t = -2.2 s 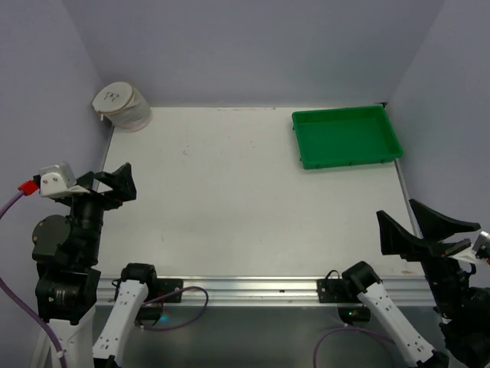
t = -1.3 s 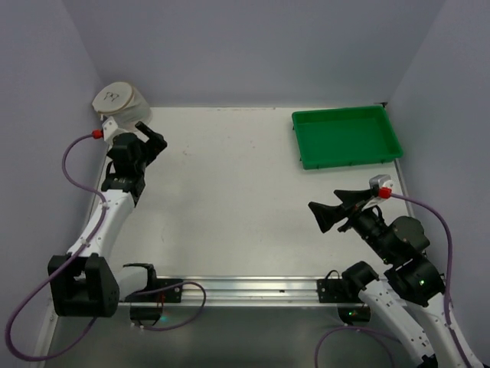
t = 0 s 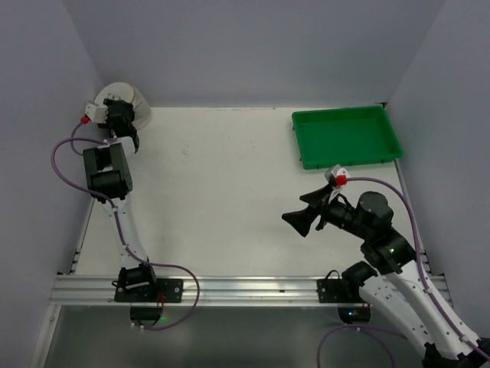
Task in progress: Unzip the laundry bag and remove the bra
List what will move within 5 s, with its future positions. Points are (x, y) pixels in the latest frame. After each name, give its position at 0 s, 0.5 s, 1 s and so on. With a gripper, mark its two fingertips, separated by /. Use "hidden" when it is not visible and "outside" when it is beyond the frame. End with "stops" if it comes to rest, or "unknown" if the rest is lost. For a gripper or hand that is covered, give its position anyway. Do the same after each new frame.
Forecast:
white mesh laundry bag: (122, 107) (132, 116) (176, 134) (223, 187) (234, 211) (234, 211) (233, 211) (234, 216) (246, 221) (253, 223) (252, 222)
robot's left gripper: (118, 114)/(121, 101) (127, 115)/(127, 115) (175, 123)/(175, 123) (231, 192)/(232, 192) (197, 193)/(218, 187) (197, 194)/(221, 193) (205, 179)/(229, 184) (219, 199)/(233, 204) (226, 217)/(242, 217) (219, 211)/(237, 209) (233, 209)/(237, 209)
robot's right gripper: (282, 215)/(298, 198) (280, 221)/(293, 203) (287, 219)/(302, 203) (288, 217)/(304, 207) (275, 215)/(293, 212) (261, 216)/(279, 213) (250, 228)/(265, 226) (250, 223)/(261, 224) (244, 173)/(252, 172) (267, 198)/(286, 196) (270, 231)/(279, 232)

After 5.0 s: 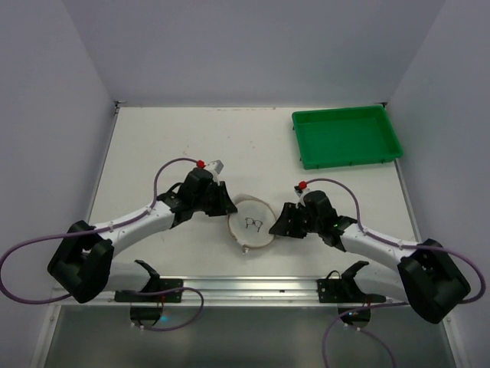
white mesh laundry bag: (252, 222) (237, 207) (233, 200) (231, 199) stops
robot's left gripper: (233, 209)/(236, 209) (208, 206)/(225, 200) (208, 216)/(225, 208) (221, 223)/(232, 216) (224, 222)/(228, 218) (228, 215)/(228, 215) (229, 210)/(229, 210) stops
robot's right gripper: (270, 231)/(277, 232) (254, 196)/(254, 196) (252, 194)/(252, 194) (252, 193)/(252, 193) (251, 194)/(251, 194) (255, 193)/(262, 194) (246, 219)/(254, 216) (237, 227)/(241, 225) (233, 223)/(238, 221) (234, 221)/(240, 219) (230, 223)/(236, 222)

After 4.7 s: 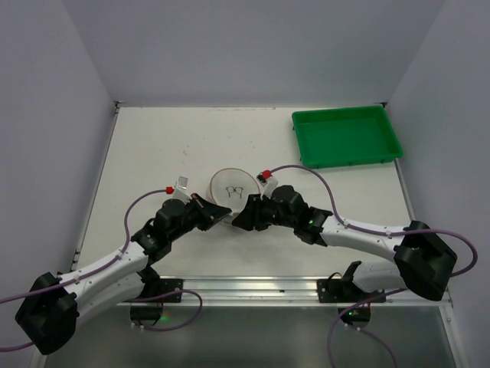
white mesh laundry bag: (234, 196) (233, 196) (233, 196) (233, 196) (233, 196) (233, 196) (232, 197) (233, 196) (240, 193) (246, 188) (244, 190)
robot's left gripper: (230, 209)/(230, 209) (230, 210)/(230, 210) (229, 210)/(229, 210) (229, 210)/(229, 210) (229, 210)/(229, 210) (229, 210)/(229, 210) (229, 211)/(229, 211) (229, 211)/(229, 211) (228, 212)/(228, 212) (223, 193)/(227, 191) (211, 208)/(225, 198)
robot's right gripper: (232, 223)/(238, 221) (229, 222)/(235, 220) (236, 219)/(241, 217) (232, 221)/(236, 220) (233, 218)/(233, 218) (247, 213)/(251, 212) (245, 217)/(251, 215) (241, 219)/(245, 217) (252, 217)/(252, 217) (254, 217)/(254, 217) (236, 215)/(236, 215)

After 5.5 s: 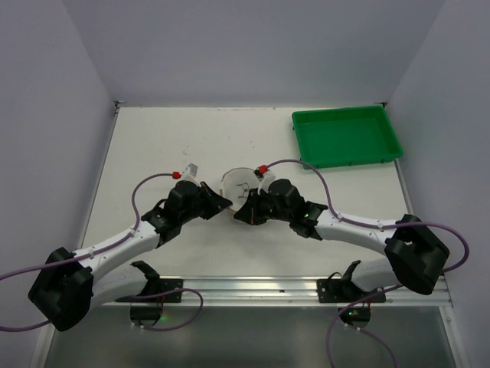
robot's left gripper: (230, 202)/(230, 202) (223, 193)/(223, 193) (211, 185)/(226, 183) (219, 205)/(229, 201) (226, 200)/(226, 200) (220, 184)/(222, 184) (203, 195)/(222, 189) (227, 200)/(227, 200) (221, 188)/(221, 188) (209, 185)/(228, 182) (222, 201)/(230, 198)
robot's right gripper: (235, 216)/(235, 216) (250, 217)/(250, 217) (244, 220)/(244, 220) (231, 213)/(231, 213) (244, 217)/(244, 217) (243, 216)/(243, 216) (230, 214)/(230, 214) (231, 213)/(231, 213) (244, 217)/(244, 217) (237, 217)/(237, 217) (228, 210)/(228, 210)

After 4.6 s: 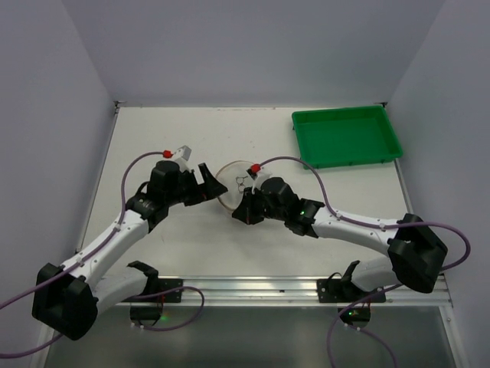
white mesh laundry bag: (240, 189) (243, 190) (242, 189) (241, 190) (241, 193) (245, 195) (245, 199) stops
robot's left gripper: (208, 194)/(226, 189) (227, 199)/(228, 199) (221, 191)/(221, 191) (211, 184)/(229, 181) (225, 201)/(230, 199) (229, 199)/(229, 199) (233, 204)/(233, 204) (223, 221)/(242, 217) (187, 191)/(209, 183) (186, 214)/(205, 204) (185, 215)/(204, 205)
robot's right gripper: (233, 214)/(233, 214) (229, 210)/(229, 210) (245, 216)/(245, 216) (232, 215)/(232, 215) (225, 208)/(225, 208) (236, 212)/(236, 212) (243, 214)/(243, 214) (263, 217)/(281, 213) (242, 195)/(264, 185) (212, 200)/(228, 188) (217, 204)/(224, 198)

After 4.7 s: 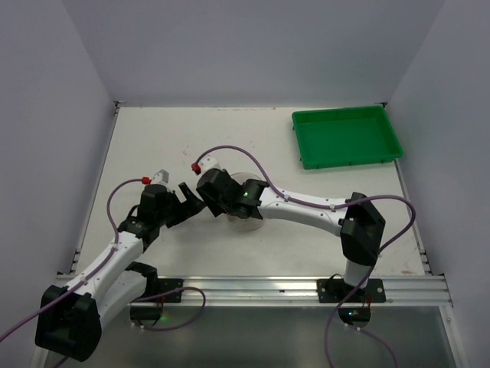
white mesh laundry bag: (244, 202) (245, 201) (245, 201) (245, 200) (246, 201) (248, 200) (256, 200) (264, 201) (265, 202) (264, 212) (264, 219)
robot's left gripper: (185, 214)/(204, 204) (185, 215)/(204, 206) (188, 215)/(206, 206) (196, 201)/(212, 193) (203, 192)/(217, 185) (220, 188)/(222, 187) (220, 193)/(220, 193) stops
robot's right gripper: (214, 203)/(226, 194) (218, 205)/(223, 200) (221, 202)/(221, 202) (222, 192)/(222, 192) (232, 186)/(232, 186) (251, 187)/(251, 187) (292, 203)/(292, 203) (298, 220)/(318, 224) (266, 196)/(283, 193) (226, 222)/(240, 215) (222, 234)/(235, 224)

